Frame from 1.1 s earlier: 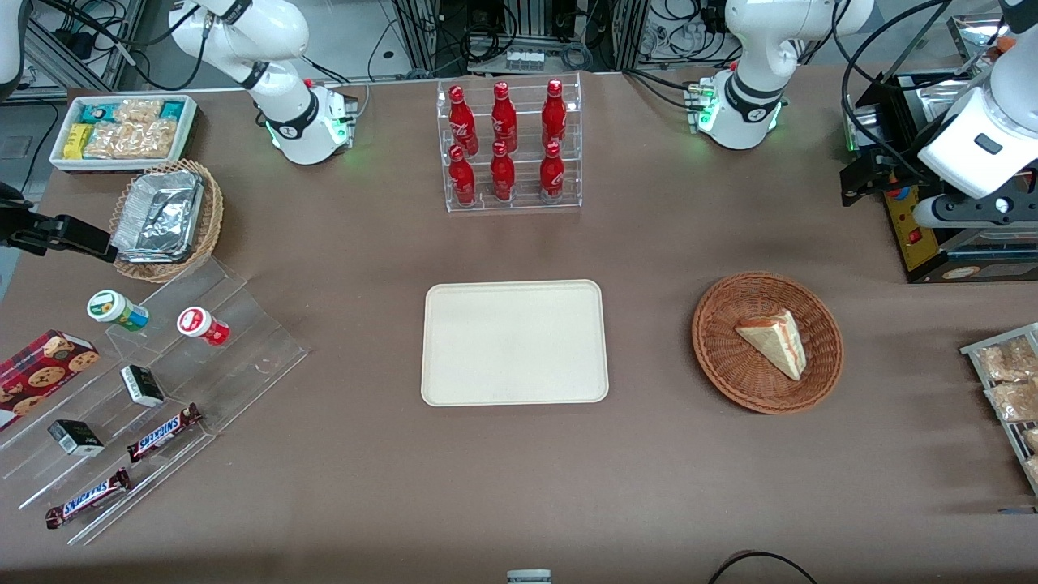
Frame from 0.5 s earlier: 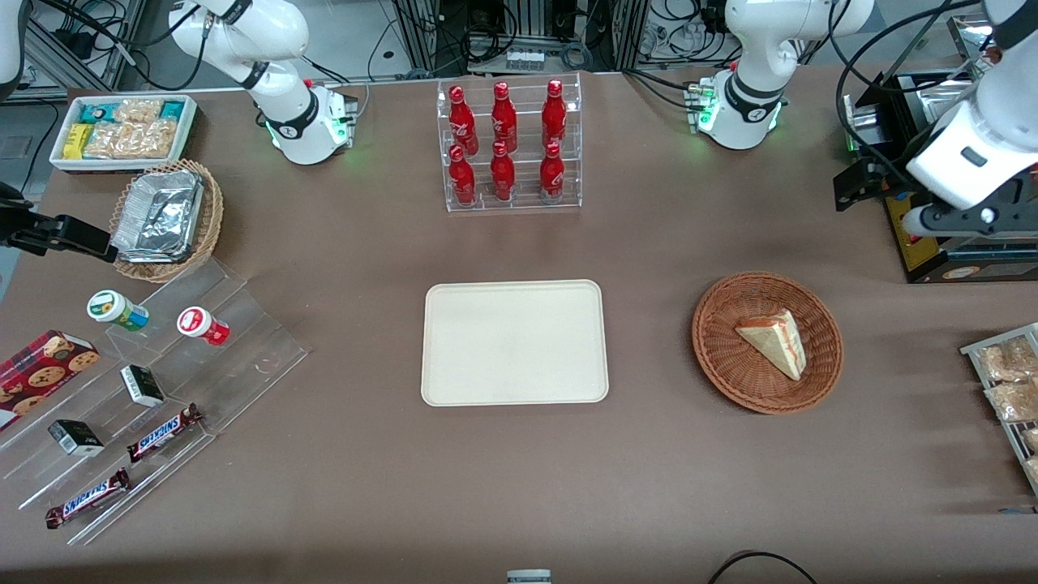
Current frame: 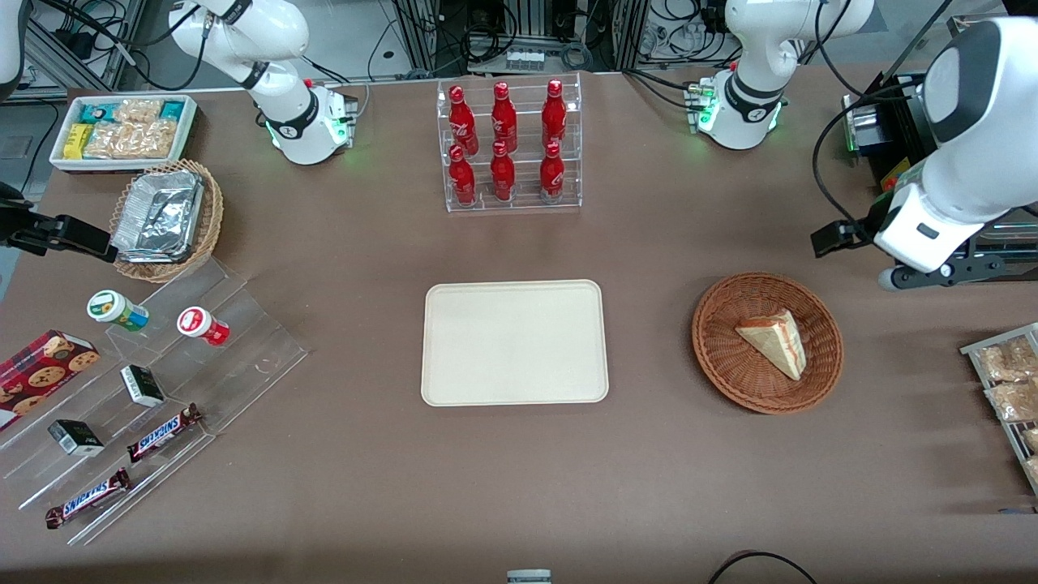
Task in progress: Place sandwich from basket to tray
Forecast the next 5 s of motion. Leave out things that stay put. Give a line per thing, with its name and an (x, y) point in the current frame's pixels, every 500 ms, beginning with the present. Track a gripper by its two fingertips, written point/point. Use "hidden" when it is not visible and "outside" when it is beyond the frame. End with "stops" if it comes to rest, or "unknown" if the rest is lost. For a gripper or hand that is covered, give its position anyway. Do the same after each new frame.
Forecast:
triangular sandwich: (775, 341) (775, 341) (775, 341) (775, 341) (775, 341) (775, 341) (775, 341) (777, 341) (775, 340) (733, 339) (624, 333)
gripper: (819, 253)/(877, 243) (808, 273)/(859, 257) (798, 295)/(839, 272) (788, 316)/(822, 287) (773, 330)/(805, 301) (767, 341)/(798, 312) (764, 345)/(793, 316) (770, 338)/(780, 325) (785, 332)/(791, 325) (730, 320)/(736, 316) (617, 296)/(624, 295)

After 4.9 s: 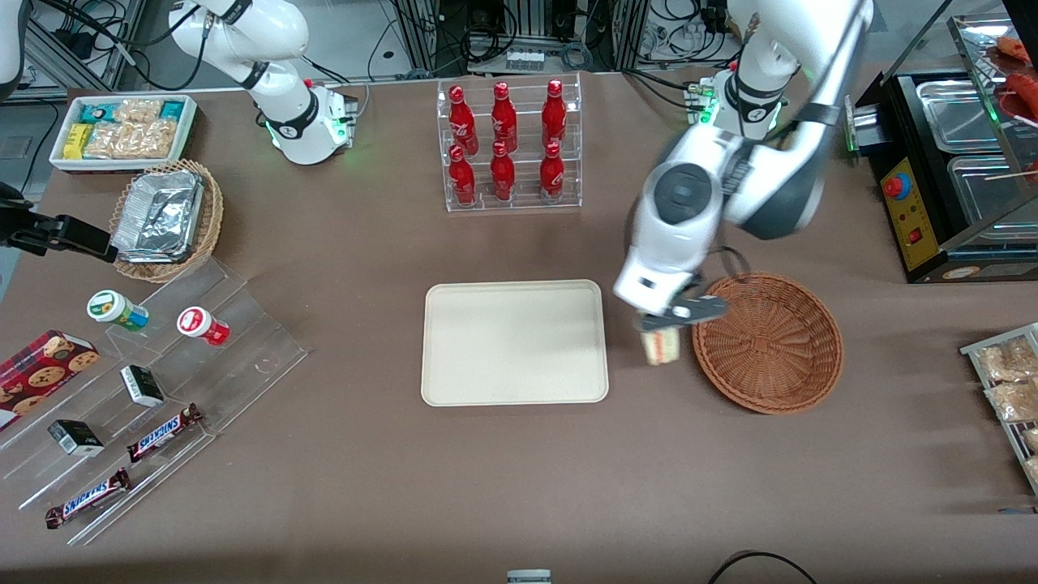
triangular sandwich: (660, 337) (566, 332) (530, 338) (525, 345) stops
gripper: (651, 303)/(659, 301) (556, 299)/(563, 299) (525, 311)/(532, 312) (521, 327)/(528, 327) (526, 332)/(533, 332) (513, 332)/(537, 330) (500, 334)/(544, 330) (521, 342)/(568, 336) (596, 372)/(649, 365) (693, 364)/(751, 355) (805, 288)/(871, 281)

